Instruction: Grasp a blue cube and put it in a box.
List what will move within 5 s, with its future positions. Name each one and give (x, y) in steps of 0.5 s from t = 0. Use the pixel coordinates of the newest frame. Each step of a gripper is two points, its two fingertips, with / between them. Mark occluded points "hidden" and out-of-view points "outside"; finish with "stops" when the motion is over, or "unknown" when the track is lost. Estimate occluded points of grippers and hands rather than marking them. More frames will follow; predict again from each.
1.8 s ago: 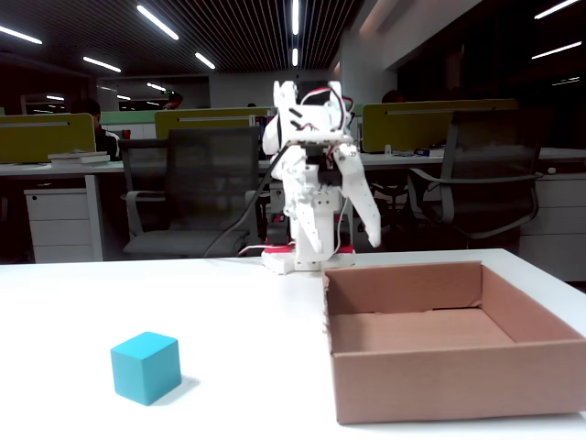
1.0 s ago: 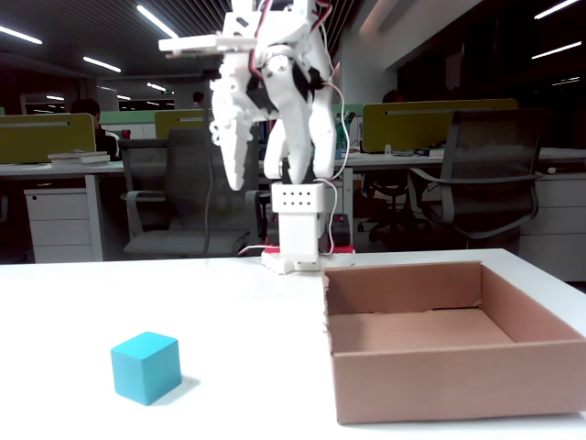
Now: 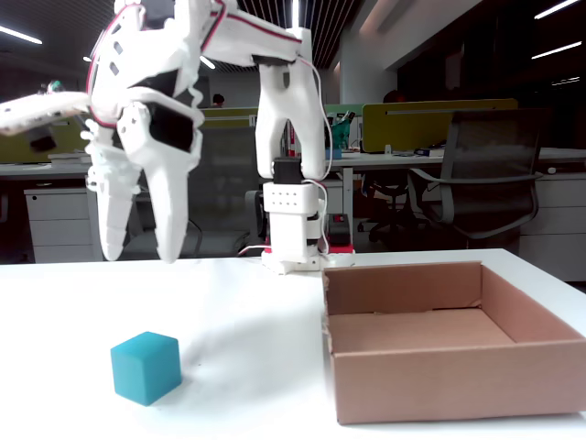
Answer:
blue cube: (146, 368) (146, 368) (146, 368) (145, 368) (142, 367) (135, 364) (149, 319) (236, 232) (319, 218) (377, 260) (414, 299)
white robot gripper: (112, 259)/(168, 261) (120, 322)/(174, 340) (123, 336)/(171, 361) (125, 345)/(166, 373) (124, 346)/(160, 373) (119, 343)/(152, 371) (130, 301)/(168, 324) (209, 224)/(262, 232) (290, 215)/(349, 215) (349, 257)/(406, 257) (386, 296)/(444, 296)

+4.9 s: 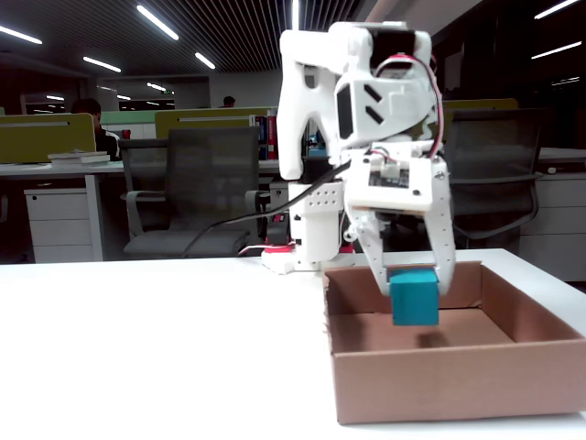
blue cube: (414, 297) (416, 308) (418, 318) stops
white robot gripper: (386, 294)/(443, 294) (385, 302)/(446, 301) (383, 310)/(449, 309) (376, 275)/(445, 271) (356, 227)/(422, 219) (346, 224)/(405, 215) (347, 246)/(399, 237) (348, 267)/(394, 258) (348, 267)/(396, 257) stops

